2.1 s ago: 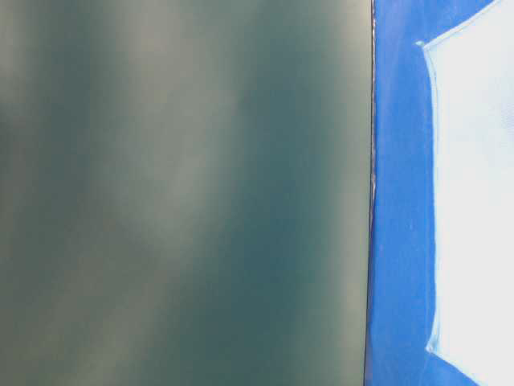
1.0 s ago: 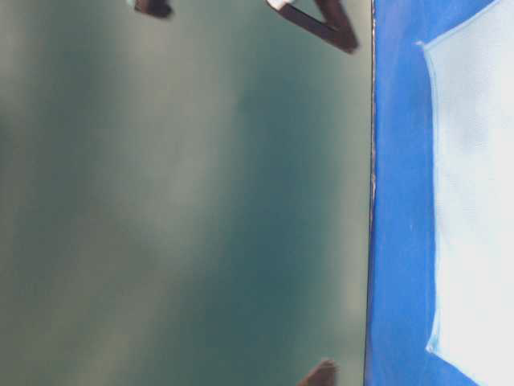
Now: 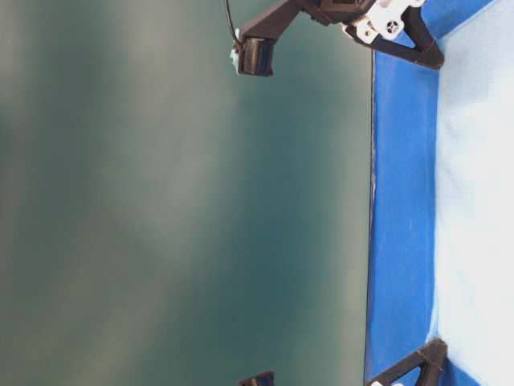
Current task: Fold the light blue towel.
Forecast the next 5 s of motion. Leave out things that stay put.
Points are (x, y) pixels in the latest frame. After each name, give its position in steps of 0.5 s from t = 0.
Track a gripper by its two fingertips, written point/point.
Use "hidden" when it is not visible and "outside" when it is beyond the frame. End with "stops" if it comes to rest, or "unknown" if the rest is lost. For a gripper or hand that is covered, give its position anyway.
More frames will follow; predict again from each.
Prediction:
light blue towel: (479, 197) (471, 195) (461, 194) (461, 198) (482, 166) (504, 134) (512, 121) stops
left gripper: (439, 339)/(446, 344) (417, 339)/(424, 345) (394, 344)/(401, 350) (413, 356)/(421, 363) outside outside outside outside outside outside outside
right gripper: (438, 68)/(443, 62) (419, 67)/(424, 61) (394, 65)/(399, 59) (398, 64)/(403, 58) outside outside outside outside outside (487, 12)/(505, 6) (512, 17)/(512, 11)

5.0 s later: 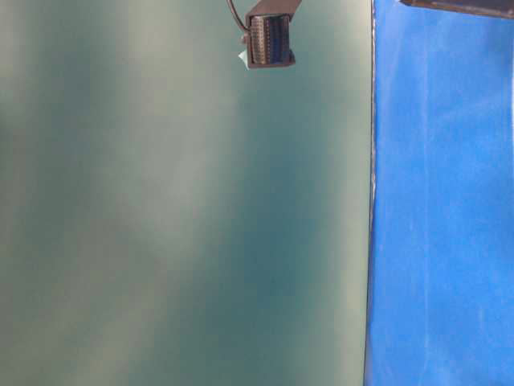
light blue towel: (512, 121) (487, 150) (461, 179) (420, 193) (415, 194) (398, 170) (413, 112) (449, 62) (481, 47) (482, 104) (459, 138)
left gripper: outside outside outside outside outside (279, 201)/(294, 214) (300, 114)/(317, 126) (323, 21)/(342, 32) outside (510, 61)/(512, 74) (511, 159)/(512, 167)
right gripper: (512, 17)/(512, 11) (466, 13)/(468, 7) (418, 8)/(422, 3) outside (323, 44)/(328, 37) (308, 84)/(314, 78) (294, 107)/(299, 102) (299, 106)/(304, 101) (326, 122)/(331, 116) (359, 171)/(364, 166) (358, 180)/(364, 174)

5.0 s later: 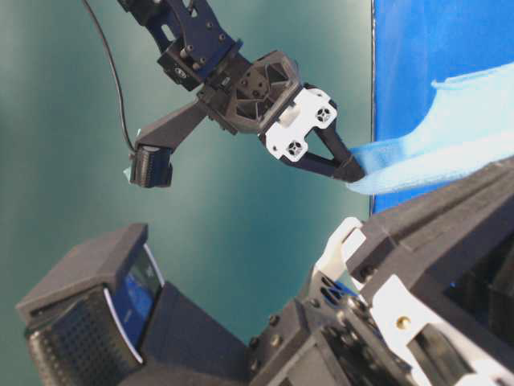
light blue towel: (459, 138) (480, 170) (479, 172) (479, 172) (479, 172) (479, 172) (479, 172) (478, 171) (479, 173) (457, 175) (451, 175)
left gripper: (511, 159)/(512, 167) (511, 140)/(512, 233) (316, 234)/(345, 273) (235, 355)/(242, 382) (253, 357)/(260, 359) (316, 291)/(323, 295) (394, 232)/(403, 239) (430, 221)/(436, 227) (438, 230)/(444, 235) (384, 231)/(392, 236) (379, 243)/(388, 248)
right gripper: (358, 180)/(364, 175) (362, 189)/(369, 183) (320, 146)/(327, 139) (279, 59)/(290, 50) (295, 49)/(304, 40) (354, 84)/(360, 77) (427, 105)/(433, 98) (444, 103)/(451, 95) (448, 103)/(455, 95) (414, 99)/(420, 92) (396, 100)/(402, 92)

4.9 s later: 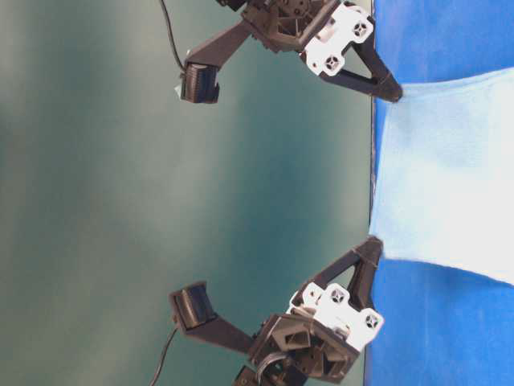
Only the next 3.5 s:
light blue towel: (450, 175) (454, 175) (493, 161) (511, 169) stops
left gripper: (373, 237)/(381, 242) (402, 263)/(412, 271) (503, 298)/(512, 304) outside outside outside outside outside
right gripper: (397, 101)/(402, 94) (394, 94)/(402, 86) (470, 53)/(479, 42) outside outside outside (320, 17)/(334, 4) outside

